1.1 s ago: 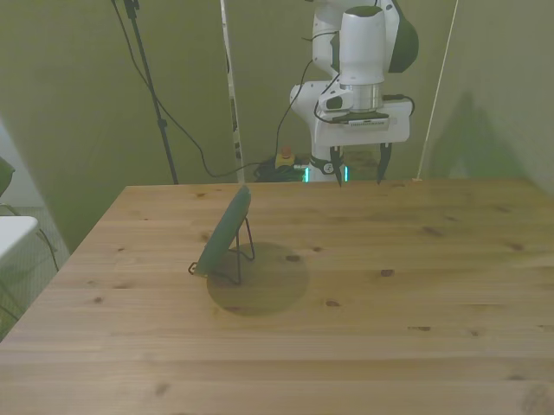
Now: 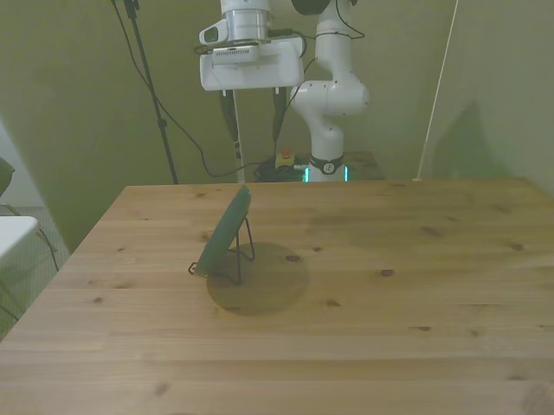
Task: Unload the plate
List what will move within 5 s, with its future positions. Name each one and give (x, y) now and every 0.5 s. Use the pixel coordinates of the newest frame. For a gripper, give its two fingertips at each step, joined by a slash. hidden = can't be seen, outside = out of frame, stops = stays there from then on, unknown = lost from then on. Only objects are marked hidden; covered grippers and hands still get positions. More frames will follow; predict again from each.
teal plate: (223, 231) (223, 231) (223, 231) (223, 231) (223, 231) (223, 231) (224, 232) (224, 233) (223, 233) (219, 229) (232, 203)
gripper: (236, 139)/(272, 139) (216, 150)/(251, 148) (197, 175)/(237, 164) (210, 189)/(247, 169) (220, 203)/(256, 183) (238, 213)/(275, 194) (237, 213)/(274, 193) (238, 208)/(260, 196) (240, 205)/(249, 200) (241, 196)/(241, 196) (242, 164)/(242, 164)

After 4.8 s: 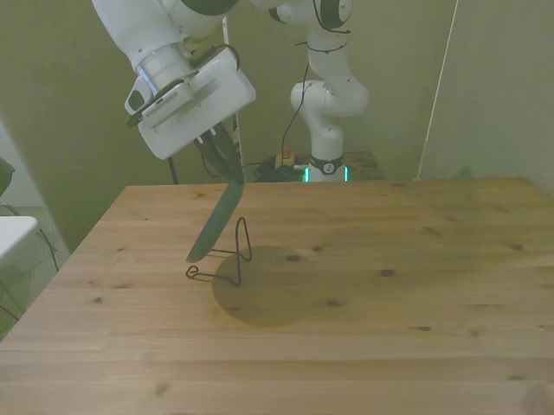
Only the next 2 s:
teal plate: (216, 220) (256, 177) (312, 178) (349, 248) (353, 281)
gripper: (239, 183)/(239, 183) (263, 122)/(263, 122) (353, 132)/(353, 132) (396, 237)/(396, 237) (411, 277)/(411, 277)

